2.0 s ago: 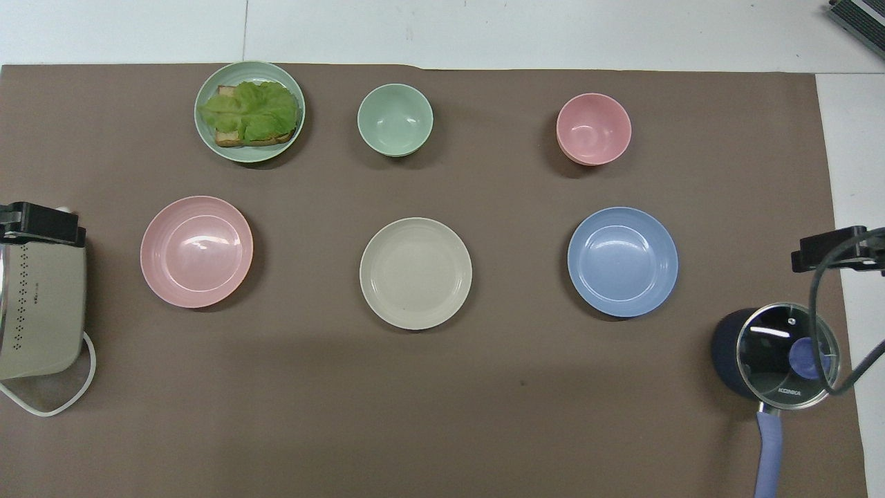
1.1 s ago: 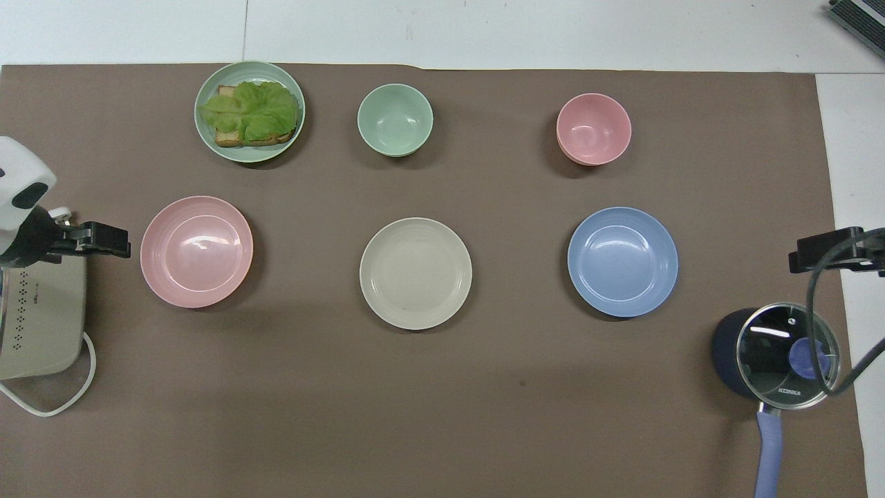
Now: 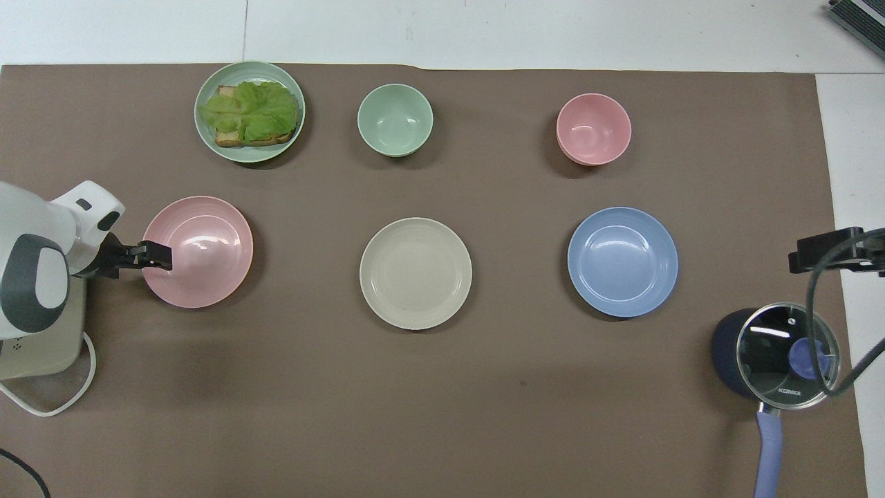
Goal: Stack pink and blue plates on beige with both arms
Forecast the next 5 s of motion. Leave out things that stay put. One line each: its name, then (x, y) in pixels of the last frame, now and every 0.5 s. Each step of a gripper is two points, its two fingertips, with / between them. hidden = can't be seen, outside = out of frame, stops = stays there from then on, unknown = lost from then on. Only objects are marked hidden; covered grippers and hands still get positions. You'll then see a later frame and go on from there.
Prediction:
pink plate: (196, 252) (196, 252) (203, 269) (200, 253) (253, 251) (320, 252) (391, 257) (410, 270) stops
robot's left gripper: (168, 261)/(118, 269) (165, 273)/(138, 277) (149, 273)/(146, 274) (140, 259)/(137, 260) (202, 258)/(199, 259) (261, 257)/(258, 258) (336, 269)/(333, 270) (358, 284)/(356, 285) (371, 280)/(348, 288) (353, 266)/(305, 279) (217, 237)/(162, 242)

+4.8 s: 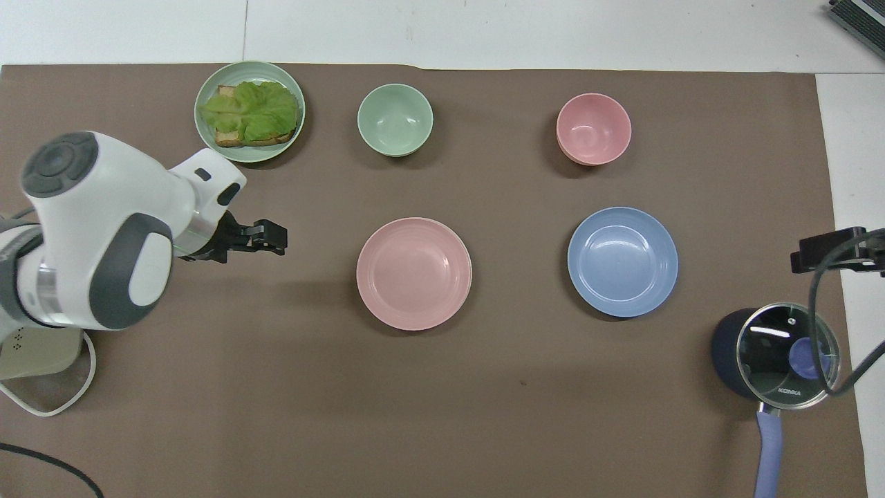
blue plate: (622, 261) (622, 261) (622, 261) (622, 261) (622, 261) (622, 261) (624, 261) (639, 265) (597, 262) (489, 264) (435, 268)
robot's left gripper: (281, 246)/(229, 254) (153, 232)/(88, 233) (77, 234)/outside (73, 238)/outside stops
robot's right gripper: (882, 267)/(798, 263) (882, 266)/(799, 262) (842, 243)/(768, 243) (752, 242)/(697, 247) (718, 245)/(674, 253) (696, 251)/(662, 256) (673, 253)/(669, 253) (699, 249)/(697, 249) (674, 256)/(672, 256) (544, 263)/(542, 263) (493, 273)/(491, 272)

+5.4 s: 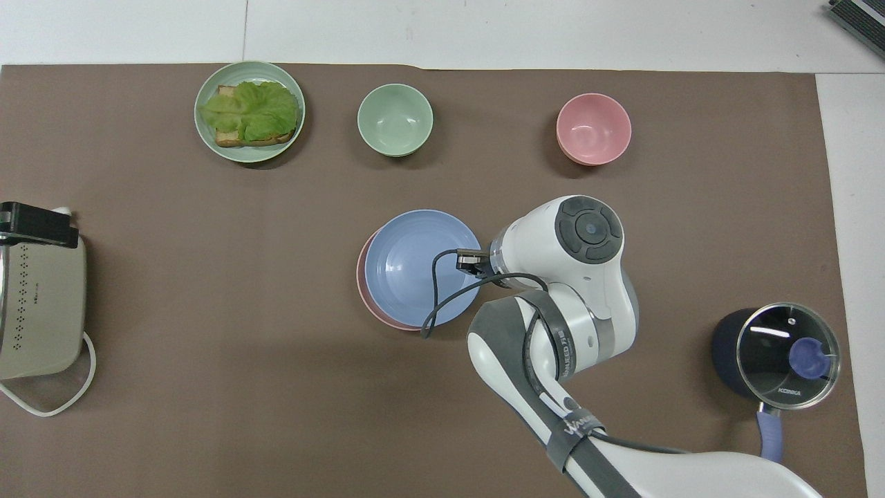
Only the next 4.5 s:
robot's right gripper: (483, 273)/(481, 273) (478, 277)/(477, 277) (492, 276)/(462, 271) (557, 228)/(507, 220) (646, 215)/(591, 208) (717, 228)/(660, 222) (786, 225)/(723, 223) (865, 229)/(787, 228) (872, 233)/(791, 233) outside/(804, 257)

